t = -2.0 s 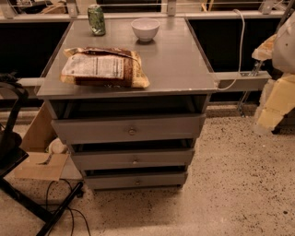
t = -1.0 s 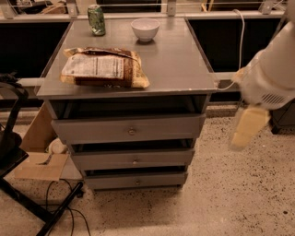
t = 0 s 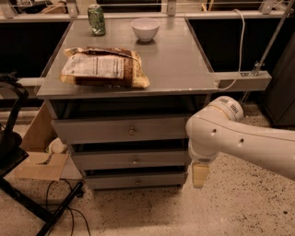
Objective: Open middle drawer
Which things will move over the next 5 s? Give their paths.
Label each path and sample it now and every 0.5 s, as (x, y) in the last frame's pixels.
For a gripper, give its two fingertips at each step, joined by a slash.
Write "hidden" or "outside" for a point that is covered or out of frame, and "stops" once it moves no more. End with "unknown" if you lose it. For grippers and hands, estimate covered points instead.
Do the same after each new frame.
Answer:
gray wooden drawer: (133, 155) (133, 155) (133, 155) (133, 155) (133, 155) (133, 155) (133, 155) (133, 160) (133, 161) stops
robot gripper: (198, 187)/(194, 140) (190, 189)/(187, 144) (182, 190)/(180, 148) (175, 190)/(174, 151) (170, 185)/(170, 150) (168, 178)/(168, 150) (171, 171)/(169, 153) (173, 168)/(172, 158) (174, 171)/(172, 160) (176, 173)/(174, 162) (177, 174)/(176, 164)

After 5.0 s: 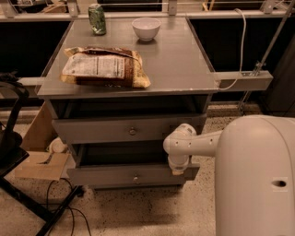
gray wooden drawer: (133, 164) (133, 165) (133, 167) (133, 168) (133, 168) (133, 169) (133, 170) stops
robot gripper: (177, 174)/(176, 164) (177, 177)/(176, 167) (178, 180)/(177, 169) (180, 182)/(178, 171) (181, 183)/(180, 173) (182, 184)/(180, 174) (182, 185)/(181, 175) (182, 186)/(181, 175) (183, 196)/(181, 174) (184, 203)/(181, 171) (184, 206)/(182, 173)

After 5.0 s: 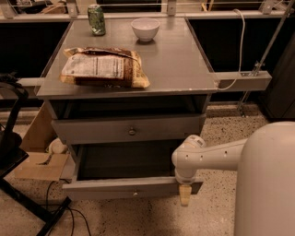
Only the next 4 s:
gray wooden drawer: (133, 171) (133, 174) (133, 178) stops
robot gripper: (184, 206)/(182, 173) (185, 208)/(183, 180) (188, 206)/(186, 195) (189, 205)/(188, 197) (189, 205)/(188, 196) (189, 204)/(188, 196) (189, 204)/(188, 196) (189, 210)/(187, 193) (190, 228)/(187, 185)

